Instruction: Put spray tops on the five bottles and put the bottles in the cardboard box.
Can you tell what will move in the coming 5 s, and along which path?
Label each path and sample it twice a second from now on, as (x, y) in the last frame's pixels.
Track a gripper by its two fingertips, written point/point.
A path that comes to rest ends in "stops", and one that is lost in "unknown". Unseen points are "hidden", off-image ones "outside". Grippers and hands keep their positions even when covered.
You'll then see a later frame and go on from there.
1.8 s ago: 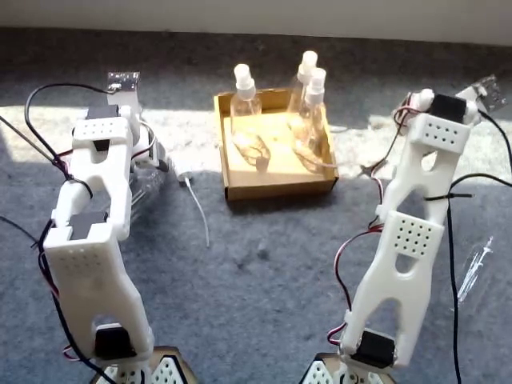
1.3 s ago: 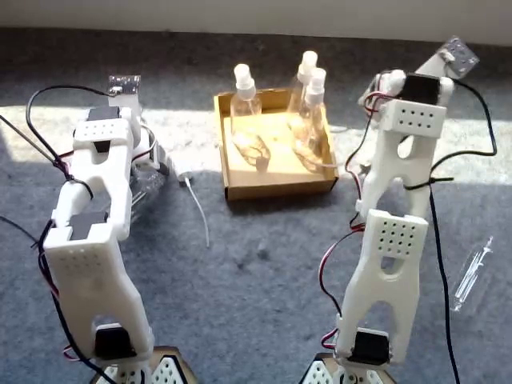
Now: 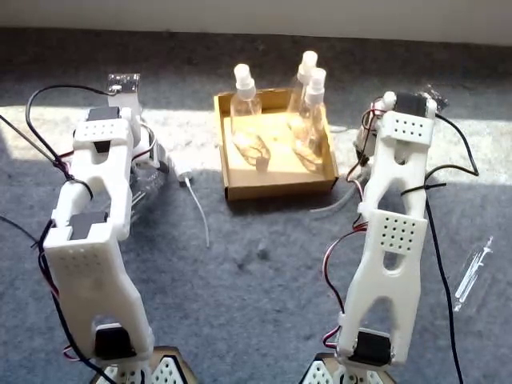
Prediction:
white spray top with tube: (353, 186) (360, 208) (367, 217) (371, 210) stops
left gripper: (139, 178)/(164, 174) (139, 178)/(164, 174) (139, 178)/(164, 174) (139, 178)/(164, 174) (134, 178)/(161, 174) (130, 168)/(158, 163) stops
right gripper: (365, 166)/(382, 172) (368, 181)/(386, 187) (387, 199)/(409, 205) (434, 224)/(464, 235) (422, 255)/(456, 268) (467, 236)/(498, 254) (458, 246)/(490, 264) (466, 242)/(496, 259) (461, 245)/(491, 262) (454, 248)/(484, 264) (453, 246)/(482, 261)

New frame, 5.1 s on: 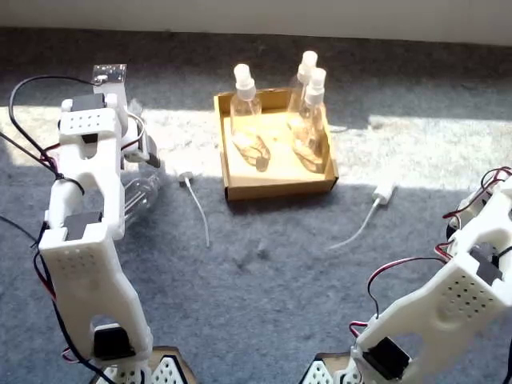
white spray top with tube: (371, 210) (371, 210) (371, 210) (371, 210) hidden hidden hidden hidden (252, 233) (218, 251) (184, 269)
left gripper: (129, 171)/(157, 167) (115, 151)/(144, 146) (126, 137)/(158, 135) (246, 208)/(270, 222) (314, 218)/(331, 236) (354, 220)/(367, 240) (359, 206)/(368, 218) (308, 203)/(316, 214) (257, 222)/(267, 233) (224, 236)/(235, 246) (190, 251)/(204, 260)
right gripper: (454, 246)/(482, 261) (454, 245)/(483, 260) (459, 240)/(487, 255) (471, 235)/(498, 251) (484, 248)/(506, 265) (492, 256)/(510, 274) (492, 257)/(510, 274) (448, 246)/(477, 257) (398, 239)/(430, 243) (357, 243)/(389, 242) (317, 246)/(348, 240)

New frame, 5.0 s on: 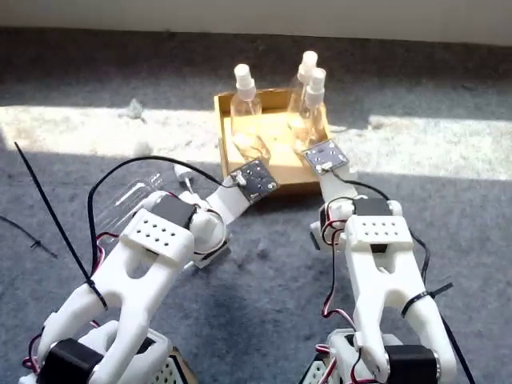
white spray top with tube: (184, 269) hidden hidden (169, 138) (198, 96) (216, 82) (228, 85) (247, 104) (276, 157) (215, 112) (156, 70)
clear plastic bottle: hidden hidden hidden (278, 222) (275, 206) (274, 199) (276, 196) (278, 201) (286, 231) (310, 243) (306, 251)
left gripper: (190, 251)/(204, 260) (190, 255)/(203, 264) (176, 222)/(190, 230) (156, 126)/(187, 130) (178, 77)/(216, 74) (195, 60)/(234, 54) (209, 65)/(245, 59) (232, 84)/(266, 81) (270, 137)/(301, 147) (204, 92)/(240, 96) (141, 54)/(179, 53)
right gripper: (317, 246)/(348, 240) (317, 246)/(348, 240) (296, 253)/(326, 242) (264, 210)/(293, 196) (257, 193)/(284, 179) (253, 183)/(280, 169) (251, 177)/(279, 163) (255, 175)/(283, 161) (282, 185)/(309, 173) (326, 181)/(344, 177) (314, 201)/(336, 197)

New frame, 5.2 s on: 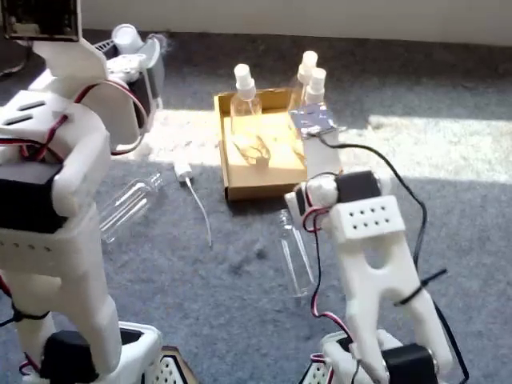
white spray top with tube: (132, 54) (102, 46) (102, 46) (124, 53) (152, 63) (179, 73) (205, 84) (230, 96) (253, 113) (272, 139) (278, 162)
clear plastic bottle: (296, 254) (298, 255) (298, 255) (298, 237) (297, 215) (296, 192) (288, 194) (279, 202) (273, 207) stops
left gripper: (117, 41)/(155, 38) (85, 35)/(124, 31) (84, 35)/(123, 31) (107, 42)/(145, 40) (135, 51)/(173, 52) (164, 60)/(200, 63) (189, 70)/(226, 74) (213, 80)/(252, 85) (237, 96)/(276, 103) (261, 122)/(297, 134) (266, 158)/(296, 166)
right gripper: (294, 216)/(322, 210) (273, 226)/(304, 218) (272, 235)/(301, 226) (273, 223)/(304, 213) (274, 205)/(308, 196) (276, 187)/(311, 179) (267, 189)/(304, 178) (256, 196)/(293, 181) (250, 201)/(287, 183) stops

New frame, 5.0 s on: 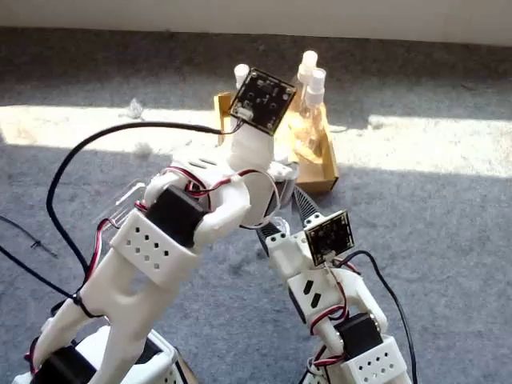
white spray top with tube: (278, 162) (277, 166) (275, 171) (279, 169) (278, 171) (276, 154) (252, 90) (240, 85) (244, 93) (243, 98) (245, 107)
clear plastic bottle: (273, 207) (275, 208) (276, 209) (281, 207) (280, 206) (282, 182) (256, 124) (245, 116) (248, 125) (246, 129) (249, 138)
left gripper: (266, 158)/(296, 166) (262, 166)/(292, 177) (258, 174)/(288, 188) (246, 168)/(279, 182) (186, 146)/(218, 155) (159, 202)/(186, 206) stops
right gripper: (251, 202)/(289, 183) (252, 202)/(290, 184) (253, 202)/(290, 185) (258, 200)/(294, 182) (258, 198)/(295, 182) (258, 173)/(297, 154) (231, 111)/(269, 98) (221, 102)/(257, 91) (224, 111)/(258, 102) (223, 116)/(257, 105) (227, 126)/(261, 114)

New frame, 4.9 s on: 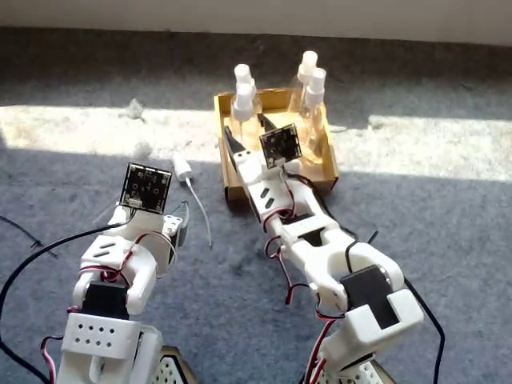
white spray top with tube: (243, 107) (252, 108) (263, 102) (302, 83) (318, 93) (326, 107) (327, 106) (327, 115) (333, 115) (332, 119) (332, 134)
clear plastic bottle: (247, 138) (255, 138) (265, 134) (301, 117) (314, 126) (321, 138) (322, 137) (322, 144) (325, 145) (324, 148) (325, 158)
right gripper: (226, 126)/(259, 114) (235, 126)/(268, 114) (244, 121)/(279, 110) (278, 103)/(318, 94) (294, 114)/(333, 108) (303, 122)/(340, 118) (304, 119)/(342, 115) (304, 129)/(341, 125) (309, 130)/(348, 126) (309, 130)/(349, 126) (311, 130)/(358, 126)

